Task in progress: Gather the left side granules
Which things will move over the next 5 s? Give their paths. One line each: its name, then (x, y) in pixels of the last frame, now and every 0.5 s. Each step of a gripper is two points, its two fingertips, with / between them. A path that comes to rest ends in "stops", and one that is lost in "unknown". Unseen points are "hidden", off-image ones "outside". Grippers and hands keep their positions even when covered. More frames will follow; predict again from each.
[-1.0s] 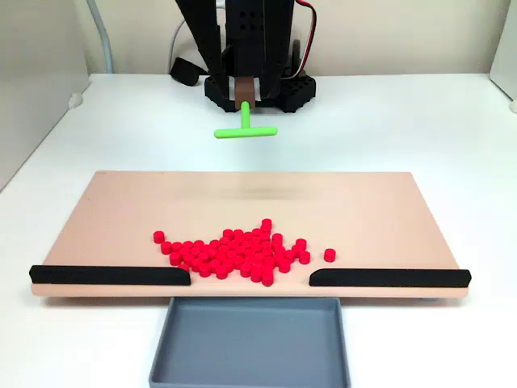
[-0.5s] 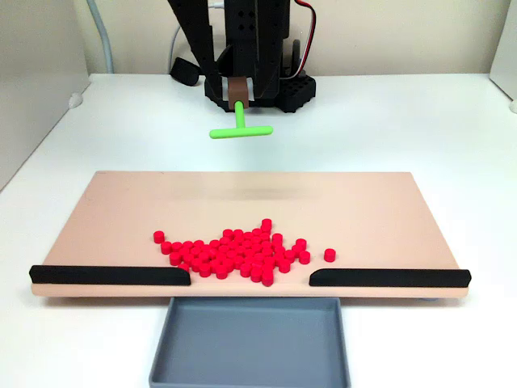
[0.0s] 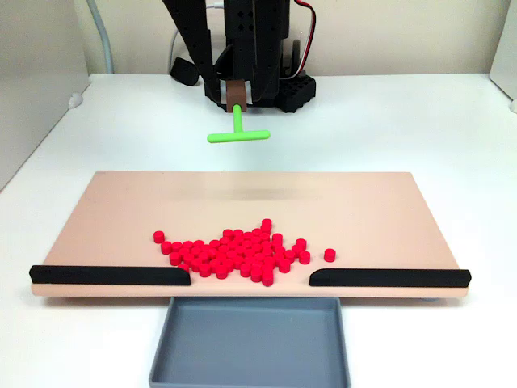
green T-shaped pusher with brown handle: (238, 114) (240, 114) (243, 114) (256, 119) (297, 139) (338, 158) (385, 169) (397, 209) (393, 221) (388, 234) (384, 247)
gripper: (229, 99)/(244, 98) (232, 99)/(245, 98) (237, 99)/(250, 98) (246, 98)/(260, 99) (307, 108)/(320, 111) (361, 134)/(371, 140) (412, 150)/(417, 156) (429, 186)/(433, 194) (433, 214)/(437, 223) (426, 227)/(430, 235) (406, 241)/(408, 250)

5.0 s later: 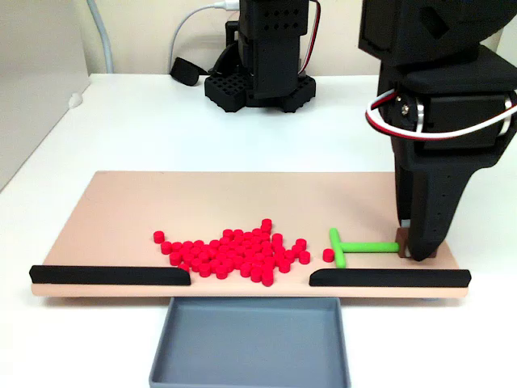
green T-shaped pusher with brown handle: (384, 247) (350, 252) (333, 255) (322, 255) (321, 255) (326, 246) (351, 202) (341, 127) (265, 100) (241, 96) (239, 97)
pile of red granules: (240, 253) (237, 254) (230, 254) (224, 254) stops
gripper: (406, 241)/(408, 250) (370, 249)/(372, 259) (351, 253)/(352, 262) (338, 255)/(339, 265) (338, 255)/(339, 265) (351, 248)/(352, 258) (387, 204)/(389, 212) (381, 111)/(392, 115) (260, 87)/(274, 88) (235, 84)/(250, 84) (234, 86)/(249, 86)

